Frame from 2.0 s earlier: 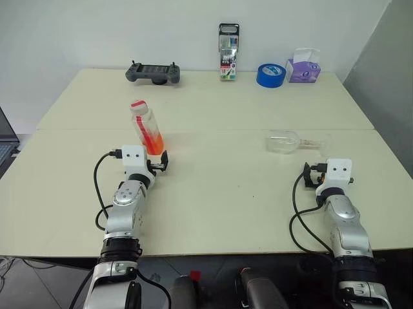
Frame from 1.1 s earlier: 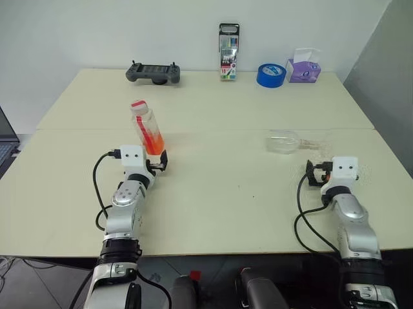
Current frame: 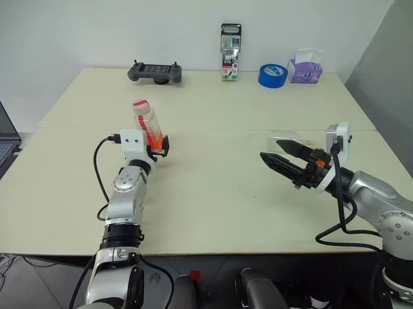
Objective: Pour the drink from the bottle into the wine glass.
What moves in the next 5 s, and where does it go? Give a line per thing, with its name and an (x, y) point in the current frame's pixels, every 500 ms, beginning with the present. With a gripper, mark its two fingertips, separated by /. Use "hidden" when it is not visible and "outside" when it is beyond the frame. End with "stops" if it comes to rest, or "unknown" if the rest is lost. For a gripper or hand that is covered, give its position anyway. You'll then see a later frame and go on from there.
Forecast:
clear bottle of orange drink: (149, 129) (149, 129) (149, 129) (148, 129) (172, 137) (220, 156) (221, 161) (221, 162) (225, 167) (230, 158) (232, 148)
white bottle cap with red stripe: (141, 106) (141, 106) (141, 106) (139, 106) (166, 112) (220, 126) (221, 132) (222, 134) (228, 140) (233, 133) (234, 122)
left gripper: (135, 135)/(166, 135) (133, 115)/(166, 115) (125, 115)/(159, 114) (133, 115)/(154, 114) (162, 121)/(179, 125) (221, 134)/(231, 148) (222, 139)/(232, 154) (223, 142)/(233, 155) (229, 149)/(237, 164) (234, 139)/(242, 156) (234, 129)/(244, 144)
right gripper: (260, 153)/(276, 141) (260, 152)/(277, 140) (260, 150)/(277, 138) (261, 149)/(279, 137) (247, 145)/(265, 129) (218, 137)/(235, 115) (212, 138)/(228, 118) (214, 135)/(224, 123) (225, 147)/(224, 129) (246, 143)/(246, 122) (238, 129)/(248, 111)

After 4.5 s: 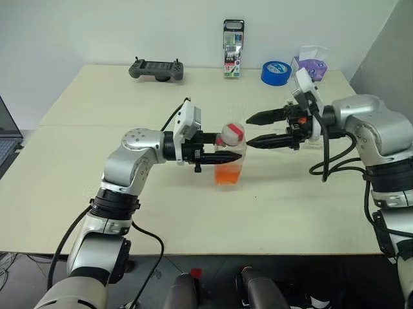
clear bottle of orange drink: (230, 158) (232, 148) (232, 140) (231, 143) (230, 148) (229, 150) (230, 151) (231, 152) (232, 159) (234, 158) (236, 158)
white bottle cap with red stripe: (233, 133) (234, 122) (233, 113) (231, 117) (230, 122) (230, 124) (231, 125) (232, 126) (233, 132) (235, 131) (237, 130)
left gripper: (234, 139)/(242, 156) (234, 129)/(244, 144) (231, 122)/(241, 135) (231, 125)/(241, 138) (231, 129)/(242, 142) (231, 131)/(242, 144) (232, 132)/(243, 146) (233, 134)/(244, 148) (236, 141)/(245, 156) stops
right gripper: (246, 143)/(246, 122) (238, 129)/(248, 111) (224, 118)/(243, 102) (223, 122)/(236, 109) (226, 120)/(233, 113) (225, 124)/(232, 114) (223, 127)/(232, 115) (222, 130)/(232, 116) (223, 138)/(233, 120) (222, 137)/(239, 118) (220, 136)/(246, 117)

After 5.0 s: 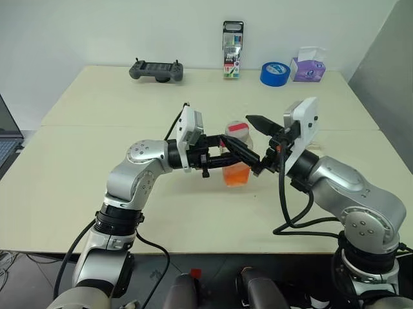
white bottle cap with red stripe: (237, 130) (239, 133) (235, 131) (241, 135) (239, 131) (241, 133) (241, 133) (242, 129) (243, 125) (245, 122) (274, 94)
left gripper: (239, 140)/(248, 156) (239, 142)/(248, 158) (238, 142)/(247, 158) (243, 145)/(252, 162) (242, 142)/(250, 159) (243, 142)/(252, 158) (243, 142)/(252, 158) (244, 139)/(252, 156) (244, 136)/(253, 153) (246, 134)/(255, 151) (248, 141)/(256, 158)
right gripper: (220, 136)/(246, 117) (224, 138)/(242, 125) (225, 141)/(228, 122) (248, 147)/(261, 120) (225, 139)/(245, 116) (232, 138)/(252, 114) (228, 142)/(247, 117) (225, 135)/(240, 113) (226, 128)/(238, 111) (230, 122)/(239, 110) (259, 86)/(271, 84)

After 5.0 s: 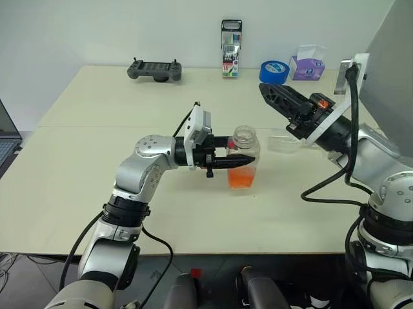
clear bottle of orange drink: (243, 158) (241, 161) (244, 160) (243, 160) (217, 129) (161, 105) (151, 123) (149, 124) (149, 124) (149, 124) (144, 126)
white bottle cap with red stripe: (274, 94) (311, 160) (314, 187) (315, 187) (316, 189) (318, 189) (317, 188) hidden hidden hidden (313, 186)
left gripper: (248, 141)/(256, 158) (246, 144)/(254, 162) (249, 144)/(257, 161) (248, 143)/(256, 160) (213, 115)/(230, 125) (150, 94)/(170, 93) (137, 111)/(157, 110) (140, 127)/(163, 131) (146, 148)/(172, 157) (173, 157)/(192, 174) (210, 148)/(225, 171)
right gripper: (259, 86)/(271, 84) (299, 158)/(316, 152) (306, 181)/(325, 178) (302, 176)/(334, 172) (256, 133)/(280, 104) (237, 144)/(255, 113) (233, 145)/(251, 115) (239, 151)/(259, 123) (247, 159)/(268, 133) (271, 165)/(292, 142) (311, 165)/(321, 138)

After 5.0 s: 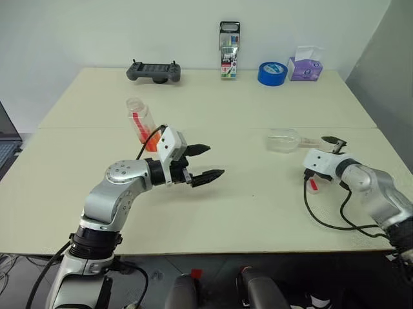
clear bottle of orange drink: (144, 126) (145, 126) (145, 126) (134, 128) (136, 129) (140, 131) (135, 131) (135, 131) (135, 131) (140, 129) (143, 127)
white bottle cap with red stripe: (313, 186) (314, 187) (314, 187) hidden (306, 185) (307, 187) (305, 186) (305, 186) (305, 186) (308, 187) hidden
clear wine glass: (294, 141) (294, 141) (294, 142) (239, 103) (221, 120) (222, 129) (206, 126) (205, 129) (210, 131) (213, 130) (215, 129)
left gripper: (210, 148)/(225, 171) (211, 152)/(226, 175) (212, 154)/(226, 178) (197, 174)/(214, 196) (173, 184)/(193, 203) (167, 182)/(187, 201) (154, 174)/(176, 191) (152, 172)/(175, 189) (149, 162)/(172, 179) (136, 155)/(162, 167) (119, 143)/(150, 147)
right gripper: (311, 165)/(321, 138) (307, 156)/(313, 129) (307, 145)/(309, 138) (241, 120)/(248, 117) (217, 137)/(224, 134) (218, 146)/(225, 142) (202, 144)/(210, 140) (202, 146)/(210, 143) (191, 156)/(218, 142) (219, 170)/(235, 149) (250, 187)/(258, 153)

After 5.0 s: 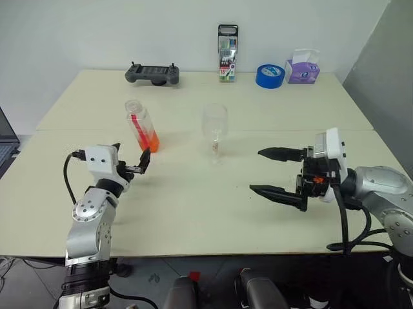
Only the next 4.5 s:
clear bottle of orange drink: (143, 127) (146, 126) (147, 126) (145, 126) (143, 126) (157, 114) (175, 99) (191, 86) (193, 83) (194, 82)
left gripper: (119, 143)/(150, 147) (123, 136)/(152, 140) (129, 131)/(156, 135) (131, 129)/(155, 132) (134, 127)/(154, 129) (149, 117)/(163, 113) (169, 104)/(174, 93) (188, 92)/(188, 74) (190, 89)/(192, 70) (190, 87)/(193, 68)
right gripper: (250, 187)/(258, 153) (241, 176)/(255, 145) (243, 177)/(258, 147) (243, 173)/(259, 144) (243, 169)/(259, 140) (243, 158)/(262, 131) (244, 144)/(265, 120) (243, 133)/(267, 109) stops

